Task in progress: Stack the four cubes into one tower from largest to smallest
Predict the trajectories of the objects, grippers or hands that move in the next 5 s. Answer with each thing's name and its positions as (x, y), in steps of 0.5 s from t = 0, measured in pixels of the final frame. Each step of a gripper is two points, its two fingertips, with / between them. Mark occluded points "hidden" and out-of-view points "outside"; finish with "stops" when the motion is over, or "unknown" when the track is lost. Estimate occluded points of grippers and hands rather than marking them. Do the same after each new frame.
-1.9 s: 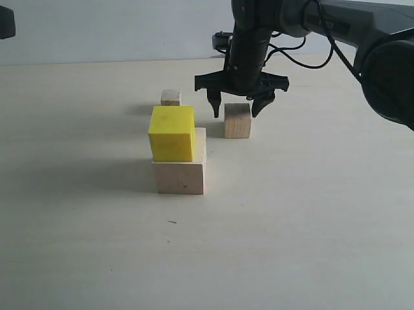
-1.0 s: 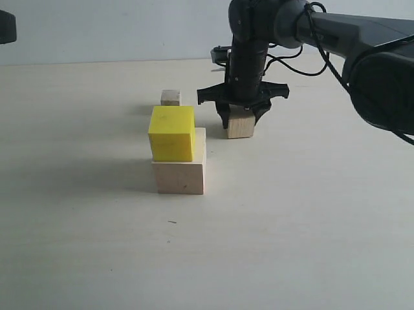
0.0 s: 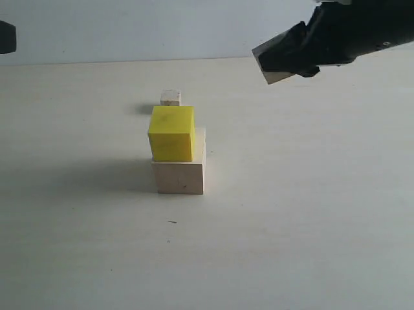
medium wooden cube: (276, 57) (276, 26) (237, 44) (200, 59) (177, 70) (169, 77) (162, 87) (155, 96) (156, 98) (158, 98) (160, 99)
robot's left gripper: (12, 40)/(12, 40) (12, 40)/(12, 40) (13, 52)/(13, 52) (7, 48)/(8, 48) (3, 46)/(4, 46) (3, 46)/(4, 46) (3, 46)/(3, 46) (7, 60)/(8, 60) stops
robot's right gripper: (262, 64)/(285, 48) (257, 29)/(280, 10) (213, 66)/(221, 45) (176, 69)/(182, 48) (164, 85)/(172, 67) (159, 91)/(167, 75) (160, 107)/(166, 89) (143, 110)/(148, 89) (145, 109)/(152, 89) (148, 109)/(156, 89) (149, 111)/(156, 91)

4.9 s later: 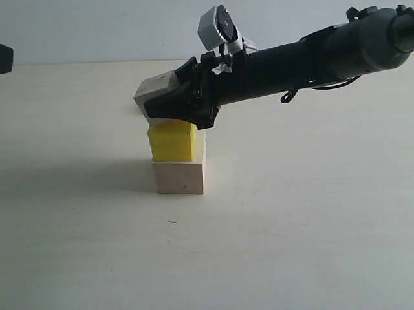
medium wooden cube: (159, 98) (164, 103) (168, 107) stops
robot's left gripper: (8, 59)/(8, 60) (8, 59)/(8, 60) (8, 59)/(8, 59) (4, 61)/(5, 61) outside (30, 25)/(30, 25) (73, 36)/(81, 34) (109, 32)/(138, 19) (121, 52)/(149, 42) (138, 82)/(170, 65) (149, 78)/(182, 62)
robot's right gripper: (149, 111)/(156, 90) (151, 123)/(159, 99) (150, 104)/(158, 77) (156, 23)/(166, 15) outside (263, 15)/(264, 14) (261, 34)/(261, 34) (267, 41)/(267, 41) (268, 43)/(268, 43) (270, 36)/(271, 36) (269, 40)/(269, 40)

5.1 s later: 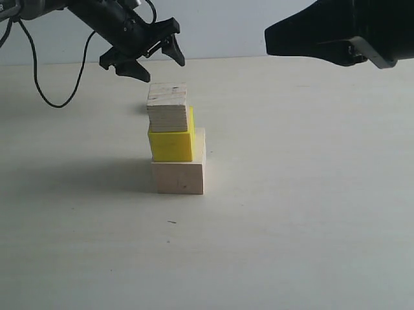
small wooden cube: hidden hidden hidden hidden hidden hidden (130, 91) (118, 108) (108, 120) stops
robot's left gripper: (149, 78)/(181, 62) (152, 96)/(184, 81) (152, 98)/(184, 84) (155, 107)/(186, 93) (158, 107)/(186, 95) (163, 98)/(183, 90) (136, 84)/(158, 79) (103, 97)/(125, 93) (95, 120)/(119, 117) (91, 120)/(119, 117) (87, 121)/(116, 119)
robot's right gripper: (269, 41)/(269, 41) (268, 42)/(268, 42) (268, 42)/(268, 42) (268, 43)/(268, 42) (268, 43)/(268, 42) (268, 43)/(268, 42) (268, 43)/(268, 43) (265, 51)/(266, 51) (268, 61)/(268, 61) (268, 65)/(268, 65) (269, 72)/(269, 72)

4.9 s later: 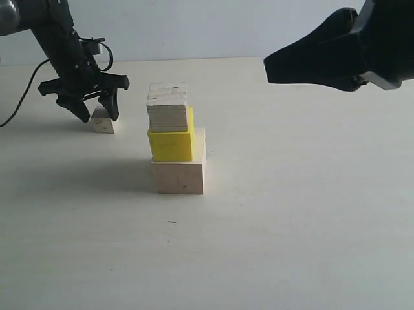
small wooden cube: (105, 120) (107, 120) (107, 120) (107, 120) (107, 120) (107, 120) (107, 120) (105, 115) (95, 87) (95, 44) (88, 44)
robot's left gripper: (86, 120)/(115, 118) (93, 121)/(123, 123) (90, 118)/(120, 120) (92, 117)/(122, 119) (92, 117)/(122, 119) (93, 116)/(123, 117) (93, 116)/(123, 117) (98, 122)/(121, 124) (92, 101)/(114, 102) (94, 34)/(109, 33) (100, 40)/(105, 47)
robot's right gripper: (269, 69)/(269, 69) (271, 80)/(271, 80) (270, 88)/(270, 88) (270, 90)/(270, 90) (269, 100)/(269, 100) (269, 101)/(269, 101) (268, 100)/(268, 100) (268, 100)/(268, 100) (268, 100)/(268, 100) (268, 100)/(268, 99) (268, 110)/(268, 110)

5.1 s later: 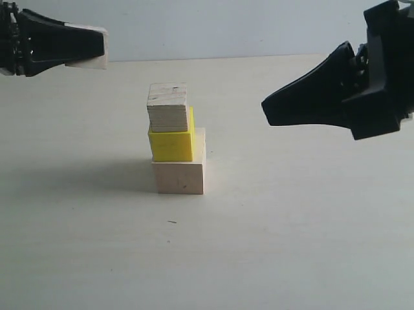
small wooden cube: (86, 46) (121, 50) (148, 60) (167, 76) (170, 73) (170, 76) (169, 77) (166, 85) stops
robot's left gripper: (100, 39)/(105, 44) (133, 38)/(138, 56) (174, 50)/(178, 68) (177, 65)/(180, 81) (179, 63)/(183, 79) (180, 67)/(183, 83) (180, 70)/(182, 86) (179, 77)/(181, 97) (179, 71)/(182, 95) (177, 55)/(181, 84) (158, 20)/(162, 51)
robot's right gripper: (268, 111)/(268, 111) (267, 117)/(267, 117) (270, 95)/(270, 95) (278, 58)/(278, 58) (278, 58)/(278, 57) (278, 58)/(278, 58) (278, 59)/(278, 59) (276, 67)/(276, 66) (276, 69)/(276, 69) stops

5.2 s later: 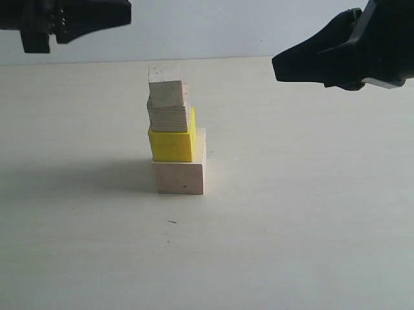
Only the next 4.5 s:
robot's left gripper: outside/(130, 12) outside outside outside stops
robot's right gripper: (276, 68)/(277, 68) (295, 25)/(295, 24) outside outside stops

